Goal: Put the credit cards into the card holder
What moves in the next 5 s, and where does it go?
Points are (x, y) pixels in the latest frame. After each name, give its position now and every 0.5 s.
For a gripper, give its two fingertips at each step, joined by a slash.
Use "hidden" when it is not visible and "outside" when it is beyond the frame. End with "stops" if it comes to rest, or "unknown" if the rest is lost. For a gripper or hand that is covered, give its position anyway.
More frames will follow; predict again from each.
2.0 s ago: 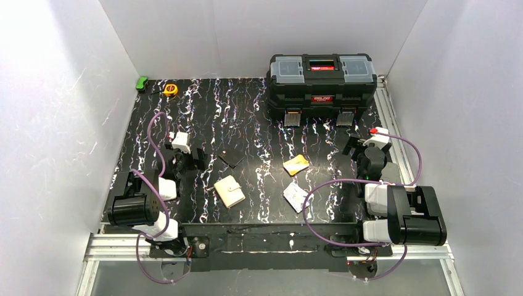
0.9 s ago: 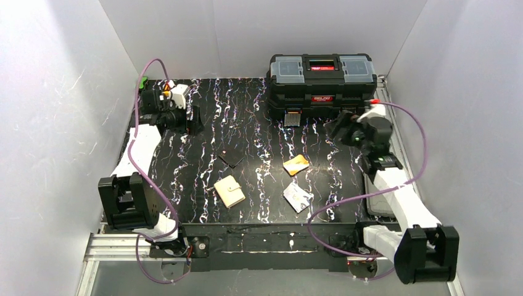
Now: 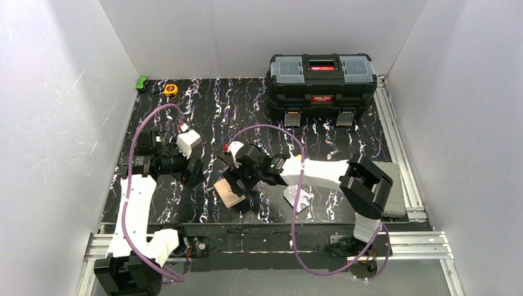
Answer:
beige card holder: (230, 191) (230, 191) (233, 191) (240, 190) (243, 186) (238, 183) (233, 171) (233, 154) (234, 149) (235, 145) (235, 142)
left gripper: (195, 186)/(201, 172) (195, 186)/(201, 173) (201, 186)/(207, 172) (214, 186)/(218, 168) (225, 184)/(228, 167) (225, 184)/(229, 168) (227, 176)/(229, 165) (230, 156)/(230, 152) (233, 152)/(232, 149) (235, 148)/(234, 145) (236, 146)/(235, 143)
right gripper: (226, 179)/(240, 195) (223, 180)/(235, 194) (227, 181)/(238, 192) (238, 179)/(246, 188) (244, 174)/(251, 181) (241, 172)/(247, 178) (241, 165)/(249, 175) (247, 154)/(260, 173) (243, 148)/(254, 164) (240, 143)/(248, 155) (238, 140)/(245, 151)

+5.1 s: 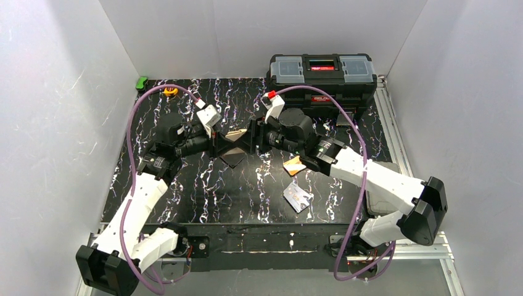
beige card holder: (235, 141) (235, 140) (237, 147) (240, 153) (245, 158) (250, 161) (250, 163) (250, 165) (251, 168) (260, 170) (263, 176)
left gripper: (236, 146)/(235, 142) (237, 145)/(235, 141) (236, 151)/(235, 148) (237, 156)/(235, 153) (241, 160)/(240, 157) (245, 164)/(244, 161) (246, 166)/(244, 162) (246, 168)/(244, 164) (246, 170)/(244, 167) (244, 176)/(244, 163) (234, 186)/(238, 164)
right gripper: (238, 140)/(244, 151) (235, 137)/(240, 145) (239, 141)/(241, 145) (247, 141)/(249, 144) (265, 147)/(260, 160) (278, 151)/(267, 174) (270, 142)/(260, 168) (262, 137)/(255, 161) (255, 140)/(251, 150) (254, 149)/(255, 152) (248, 158)/(250, 161)

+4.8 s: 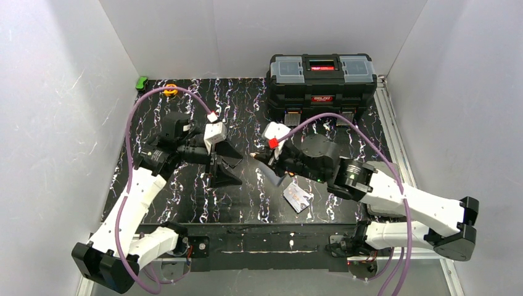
beige card holder: (270, 171) (251, 182) (232, 194) (253, 196) (261, 197) (262, 193) (262, 191) (260, 194) (260, 195) stops
left gripper: (242, 183)/(244, 157) (222, 191)/(230, 173) (202, 199)/(216, 189) (204, 203)/(217, 196) (213, 207)/(224, 200) (228, 208)/(236, 198) (238, 209)/(246, 197) (245, 209)/(251, 198) (251, 207)/(256, 198) stops
right gripper: (254, 155)/(256, 157) (238, 163)/(241, 166) (223, 171)/(226, 174) (248, 180)/(251, 182) (262, 183)/(265, 184) (268, 174)/(271, 176) (268, 170)/(272, 172) (264, 172)/(268, 174) (262, 173)/(266, 176) stops

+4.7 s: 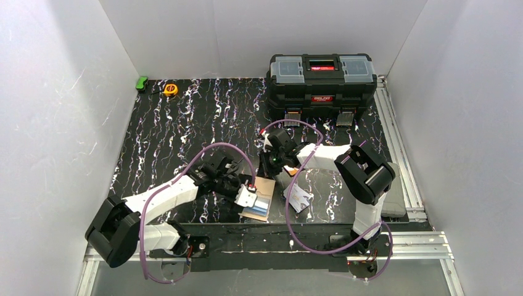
beige card holder: (258, 198) (258, 198) (258, 199) (257, 200) (256, 201) (256, 204) (256, 207) (254, 209) (250, 211) (244, 213) (243, 207)
left gripper: (252, 201)/(256, 193) (252, 205)/(256, 196) (254, 206)/(257, 197) (257, 199)/(258, 192) (259, 192)/(258, 185) (259, 192)/(259, 186) (260, 193)/(260, 187) (259, 194)/(259, 188) (257, 195)/(257, 189) (253, 194)/(253, 189) (248, 188)/(249, 183)
right gripper: (259, 175)/(263, 177) (259, 176)/(263, 178) (258, 176)/(262, 178) (257, 176)/(261, 179) (257, 177)/(261, 180) (257, 179)/(261, 182) (255, 178)/(262, 182) (261, 172)/(268, 179) (261, 187)/(270, 195) (260, 191)/(270, 199) (269, 185)/(279, 193)

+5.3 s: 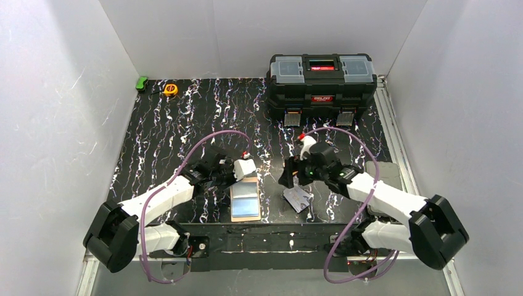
left gripper: (245, 182)/(247, 177) (245, 182)/(247, 177) (240, 183)/(247, 176) (234, 184)/(247, 176) (233, 185)/(250, 175) (269, 199)/(277, 183) (276, 204)/(286, 188) (281, 205)/(289, 189) (286, 206)/(292, 189) stops
right gripper: (280, 182)/(290, 188) (294, 193)/(307, 197) (296, 198)/(308, 202) (297, 203)/(309, 206) (298, 205)/(310, 209) (302, 205)/(311, 209) (304, 206)/(311, 209) (303, 203)/(310, 206) (303, 199)/(309, 203) (302, 198)/(308, 201) (300, 197)/(306, 200)

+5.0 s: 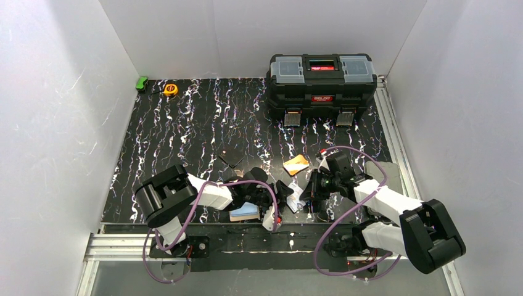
silver-white credit card: (296, 196) (295, 196) (295, 196) (294, 196) (293, 196) (291, 195) (287, 191) (282, 180) (278, 176) stops
left gripper: (287, 204)/(293, 191) (287, 203)/(293, 191) (287, 202)/(293, 191) (287, 201)/(293, 192) (286, 200)/(291, 193) (285, 200)/(286, 196) (283, 193)/(284, 191) (280, 181)/(282, 178) (276, 177)/(278, 174) stops
right gripper: (300, 197)/(306, 200) (300, 196)/(305, 198) (300, 195)/(305, 198) (298, 196)/(302, 198) (295, 196)/(300, 198) (293, 195)/(298, 197) (291, 185)/(298, 188) (289, 155)/(300, 164) (291, 153)/(288, 163) (286, 162)/(282, 169) (280, 174)/(278, 179)

